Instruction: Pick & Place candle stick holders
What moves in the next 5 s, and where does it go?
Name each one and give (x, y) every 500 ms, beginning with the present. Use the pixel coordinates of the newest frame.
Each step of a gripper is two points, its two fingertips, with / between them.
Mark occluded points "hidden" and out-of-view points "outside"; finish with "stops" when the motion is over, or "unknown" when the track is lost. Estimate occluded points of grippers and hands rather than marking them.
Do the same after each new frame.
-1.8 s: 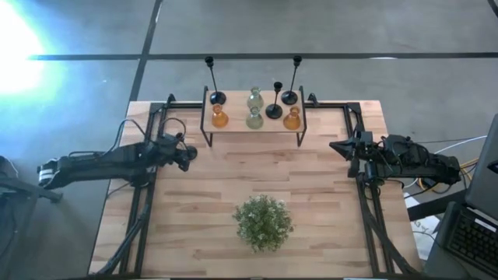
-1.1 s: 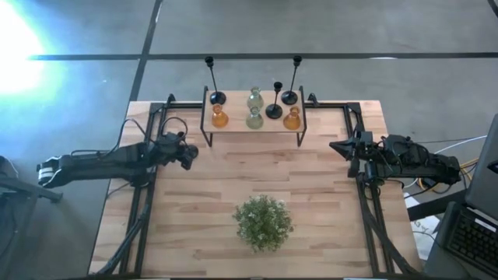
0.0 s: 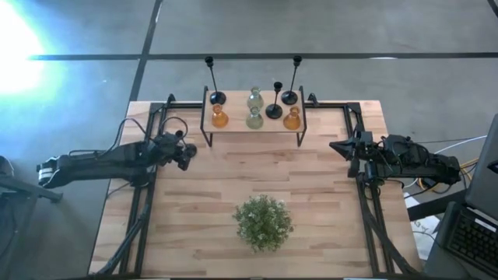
short black candlestick holder: (186, 144) (186, 144) (185, 143) (179, 131) (177, 99) (208, 84) (232, 84) (235, 86) (236, 92) stops
robot's left gripper: (184, 148)/(189, 152) (186, 140)/(191, 144) (183, 137)/(187, 139) (185, 132)/(186, 132) (170, 92)/(171, 93) (222, 84)/(222, 85) (234, 77)/(234, 78) (237, 79)/(238, 79) (238, 84)/(239, 85) (239, 86)/(239, 86) (239, 89)/(239, 90)

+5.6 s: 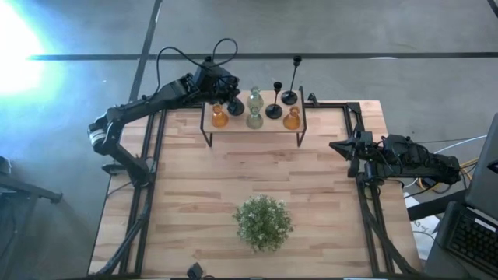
robot's left gripper: (238, 91)/(239, 91) (238, 91)/(239, 91) (238, 93)/(239, 94) (238, 91)/(239, 92) (238, 94)/(239, 94) (239, 94)/(240, 96) (237, 94)/(241, 98) (235, 94)/(239, 97) (234, 94)/(240, 99) (231, 92)/(237, 99) (227, 93)/(233, 99)

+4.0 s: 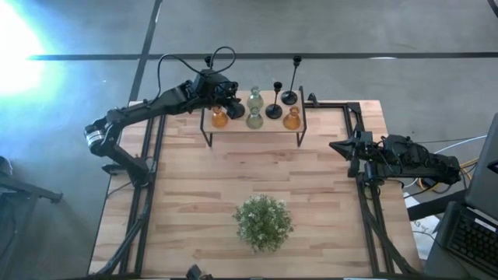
robot's left gripper: (234, 94)/(240, 99) (231, 92)/(237, 99) (227, 93)/(233, 99) (221, 89)/(227, 95) (207, 90)/(212, 97) (188, 119)/(188, 119) (183, 130)/(183, 130) (186, 135)/(186, 135) (189, 148)/(189, 148) (194, 151)/(194, 151) (198, 166)/(198, 166)

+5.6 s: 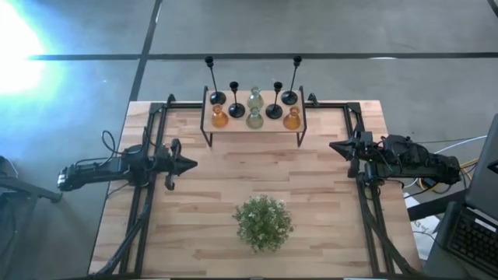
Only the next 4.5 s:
robot's right gripper: (329, 145)/(329, 145) (329, 145)/(329, 145) (330, 141)/(330, 141) (319, 156)/(319, 156) (316, 159)/(316, 159) stops

